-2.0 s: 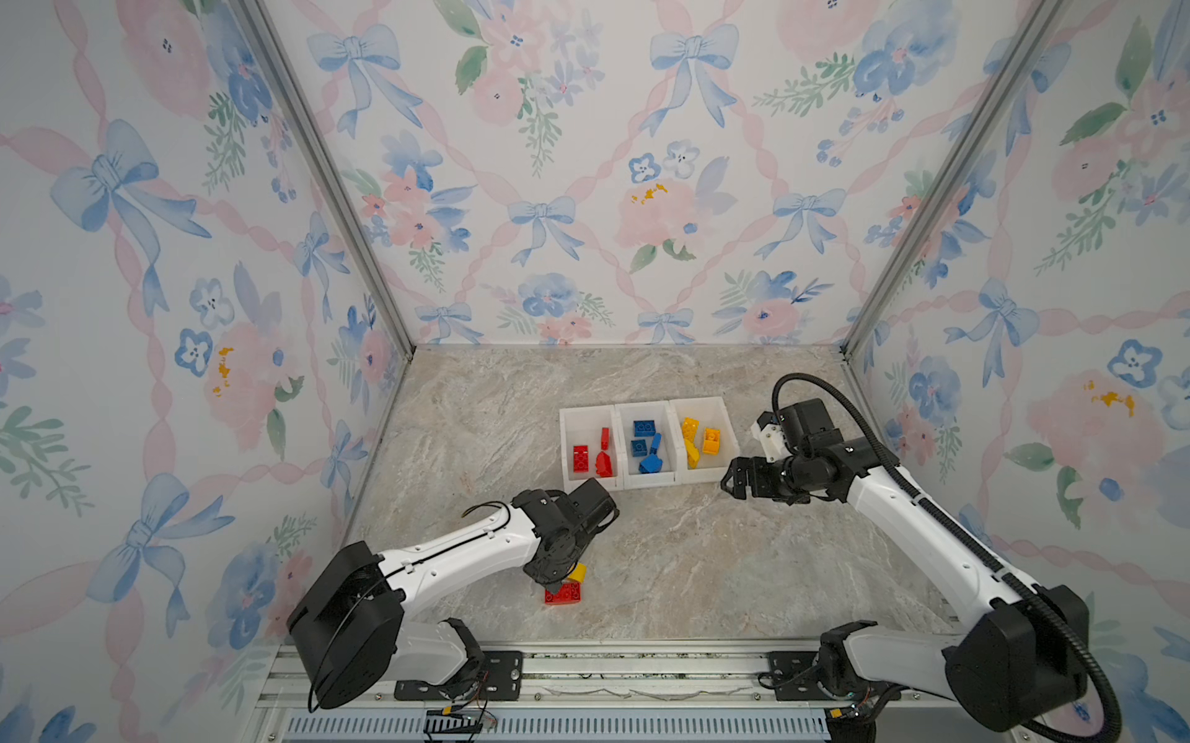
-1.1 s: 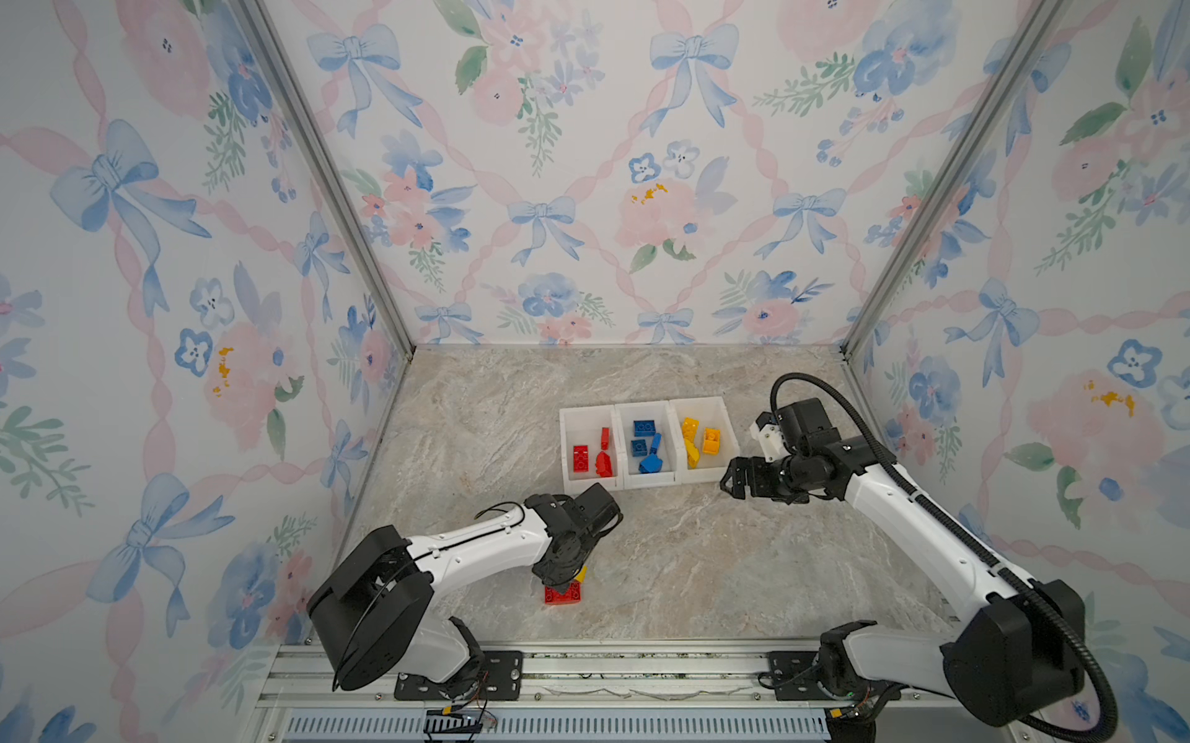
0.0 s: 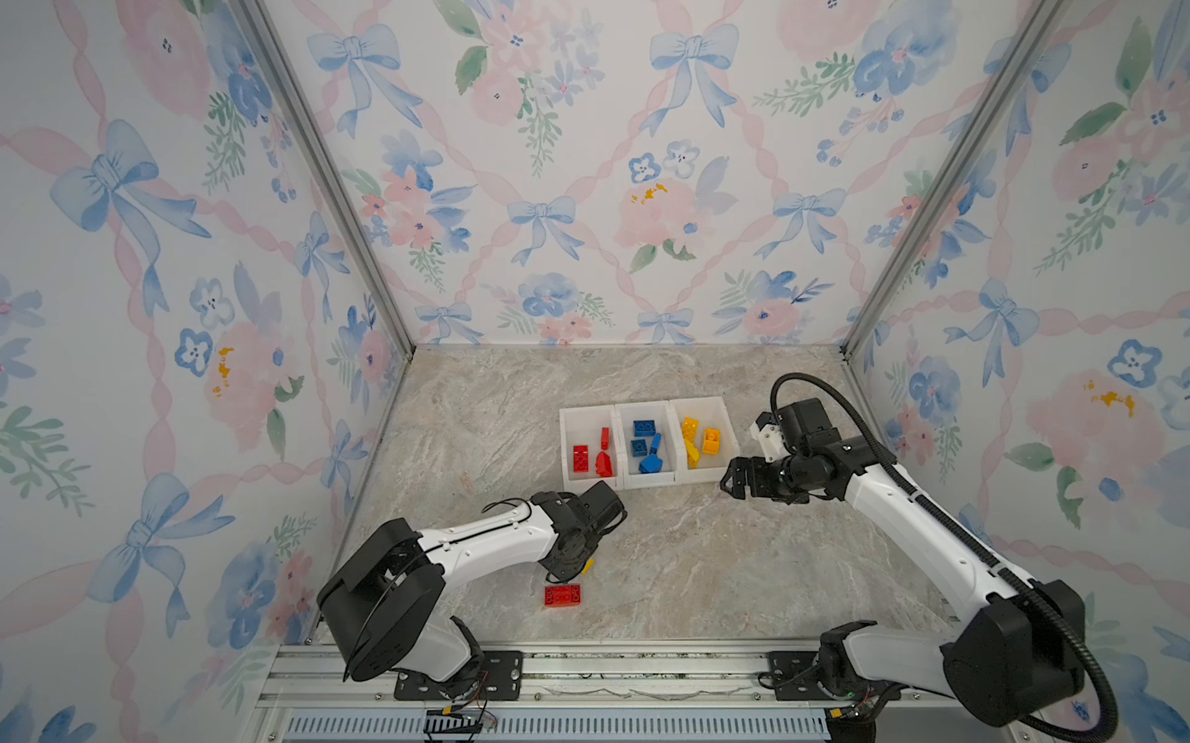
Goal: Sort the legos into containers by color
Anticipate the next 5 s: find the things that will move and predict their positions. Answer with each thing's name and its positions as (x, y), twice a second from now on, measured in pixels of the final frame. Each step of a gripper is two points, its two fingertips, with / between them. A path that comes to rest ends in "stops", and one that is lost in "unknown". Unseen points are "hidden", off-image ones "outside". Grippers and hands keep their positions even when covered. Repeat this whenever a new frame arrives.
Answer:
yellow lego brick: (586, 563) (610, 521) hidden hidden (708, 449) stops
robot's left gripper: (571, 564)/(580, 553) (596, 517)/(606, 508) (629, 475)/(641, 467) (668, 444)/(681, 439) (696, 434)/(709, 430) (702, 436)/(714, 434) (690, 426)/(718, 421) (682, 430)/(713, 424) (648, 457)/(682, 451) (605, 494)/(639, 481) (571, 542)/(601, 521)
robot's right gripper: (721, 486)/(764, 490) (724, 486)/(767, 490) (729, 490)/(772, 496) (735, 493)/(777, 501) (739, 493)/(782, 503) (743, 491)/(787, 502) (744, 491)/(787, 502) (743, 491)/(787, 502) (742, 491)/(785, 502) (740, 492)/(782, 502) (732, 497)/(774, 505)

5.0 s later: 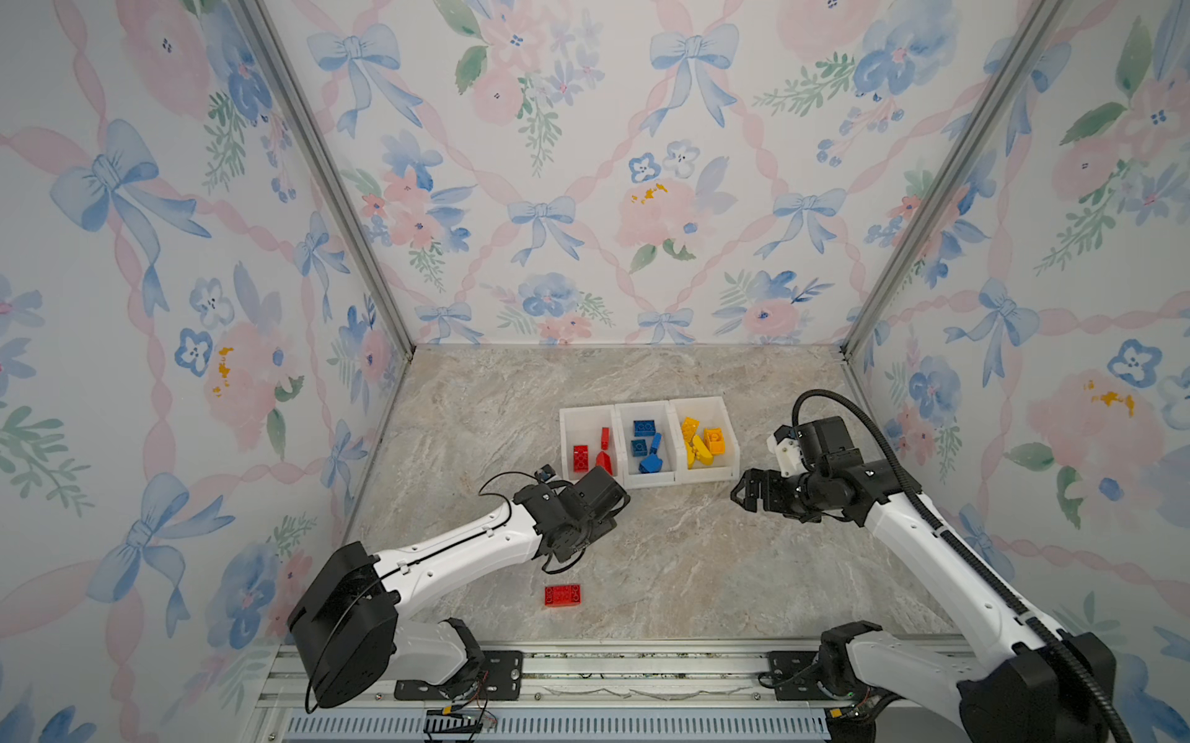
red rectangular lego brick: (562, 594) (562, 594) (562, 594) (562, 594) (564, 594) (566, 594) (570, 583) hidden (586, 455) stops
robot's left gripper: (572, 540)/(602, 519) (567, 561)/(594, 529) (563, 605)/(588, 562) (555, 617)/(581, 574) (555, 617)/(577, 578) (558, 611)/(574, 583) (563, 595)/(571, 581) (585, 521)/(593, 510) (582, 455)/(593, 447) (583, 448)/(595, 445) (577, 445)/(607, 440)

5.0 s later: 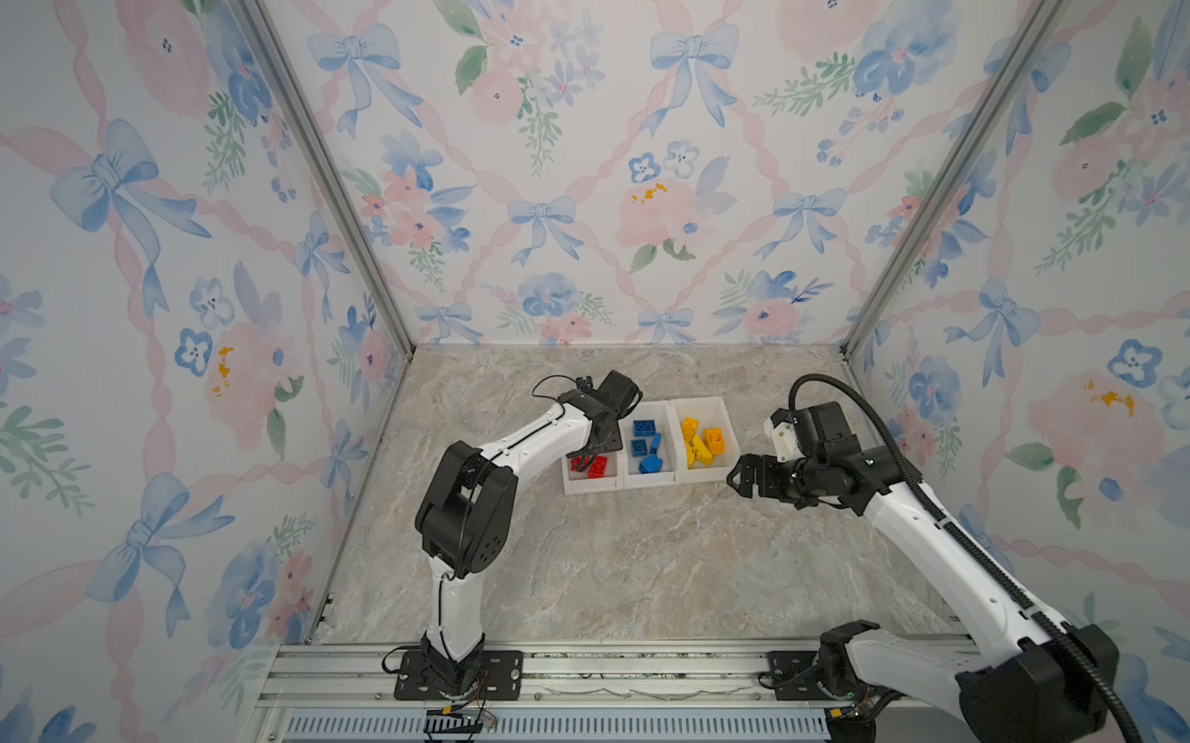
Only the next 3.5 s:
robot's left gripper: (578, 446)/(607, 440) (582, 436)/(620, 431) (552, 433)/(599, 426) (495, 435)/(542, 425) (452, 462)/(497, 450) stops
robot's right gripper: (729, 480)/(773, 487) (729, 480)/(773, 487) (740, 463)/(784, 470) (754, 432)/(799, 433) (766, 450)/(810, 451) stops

